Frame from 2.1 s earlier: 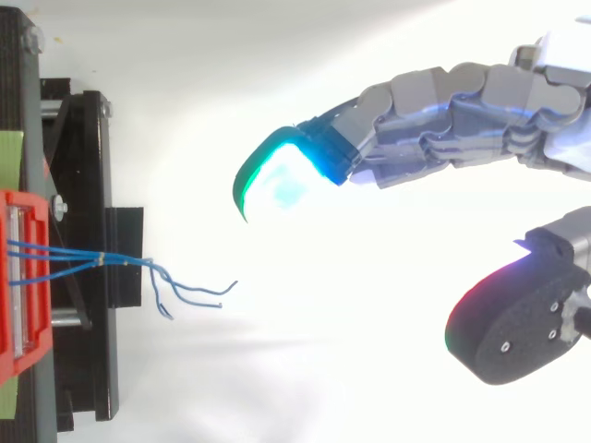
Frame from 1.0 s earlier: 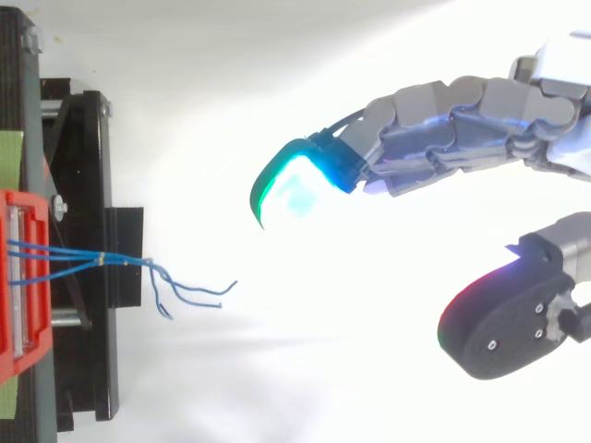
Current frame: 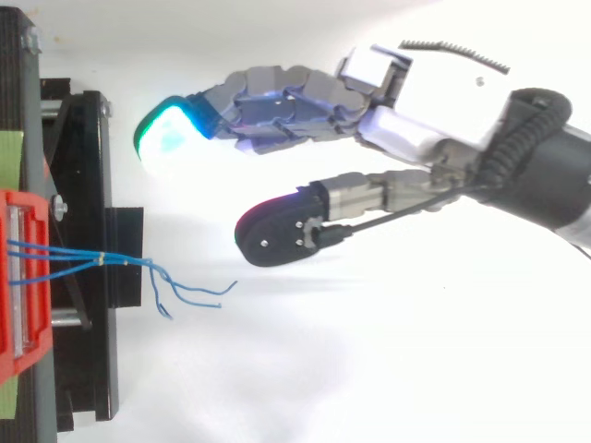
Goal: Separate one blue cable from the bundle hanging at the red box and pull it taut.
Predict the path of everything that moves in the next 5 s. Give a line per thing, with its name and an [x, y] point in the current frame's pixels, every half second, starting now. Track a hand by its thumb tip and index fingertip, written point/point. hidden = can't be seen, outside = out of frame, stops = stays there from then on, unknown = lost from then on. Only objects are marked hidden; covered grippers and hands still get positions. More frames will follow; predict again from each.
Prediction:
blue cable: [126, 262] [126, 262] [126, 262] [126, 262] [126, 263] [128, 265] [133, 269] [138, 273] [147, 260] [157, 251] [167, 250]
blue cable: [120, 258] [120, 258] [120, 258] [120, 258] [120, 259] [122, 262] [128, 266] [134, 270] [143, 257] [152, 247] [162, 247]
blue cable: [107, 263] [107, 263] [107, 263] [107, 263] [107, 264] [111, 266] [121, 270] [130, 275] [142, 263] [152, 254] [161, 253]
robot hand with glowing fingertips: [238, 240]/[148, 164] [195, 243]/[125, 188] [189, 296]/[114, 250] [178, 318]/[94, 277] [166, 338]/[82, 293] [160, 351]/[79, 306] [164, 354]/[93, 312] [169, 357]/[107, 318] [170, 327]/[117, 303] [162, 290]/[125, 289] [158, 272]/[133, 282]

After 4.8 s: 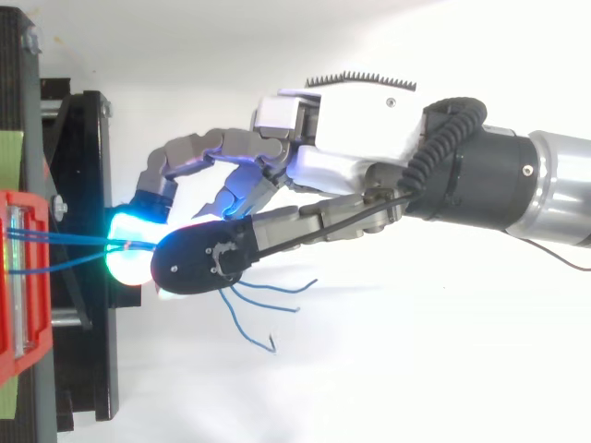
blue cable: [163, 249] [176, 252] [182, 257] [183, 262] [188, 264] [187, 266] [187, 270] [188, 267] [186, 264] [182, 295] [120, 338]
blue cable: [157, 246] [171, 248] [178, 251] [179, 254] [182, 256] [181, 257] [180, 261] [182, 259] [182, 255] [182, 271] [182, 280]
blue cable: [157, 253] [168, 255] [171, 258] [170, 262] [175, 264] [172, 267] [171, 272] [174, 269] [172, 266] [169, 286] [168, 296]
robot hand with glowing fingertips: [155, 269]/[130, 281] [164, 280]/[140, 283] [169, 292]/[151, 289] [175, 305]/[161, 297] [183, 318]/[169, 304] [176, 306]/[169, 304] [173, 308]/[171, 305] [168, 289]/[173, 304] [166, 280]/[173, 296] [186, 328]/[174, 301] [193, 347]/[175, 305]

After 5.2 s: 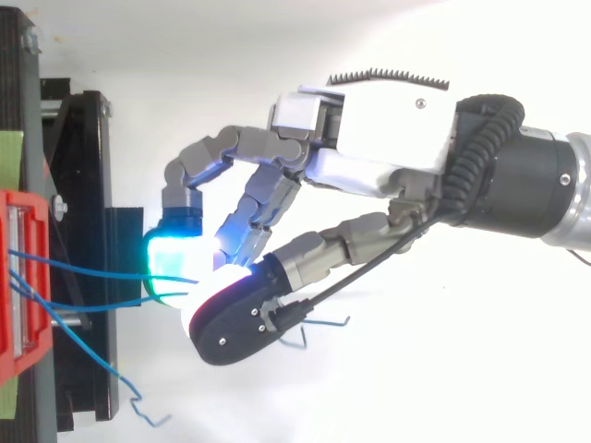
blue cable: [89, 352] [103, 357] [93, 356] [91, 350] [90, 353] stops
blue cable: [181, 280] [185, 279] [180, 278] [179, 277] [159, 278] [139, 280] [146, 283] [150, 282] stops
robot hand with glowing fingertips: [191, 344]/[175, 305] [189, 341]/[177, 306] [206, 365]/[179, 305] [196, 349]/[180, 305] [187, 328]/[180, 304] [178, 307]/[179, 304] [179, 316]/[180, 305] [179, 313]/[179, 304] [180, 311]/[179, 302] stops

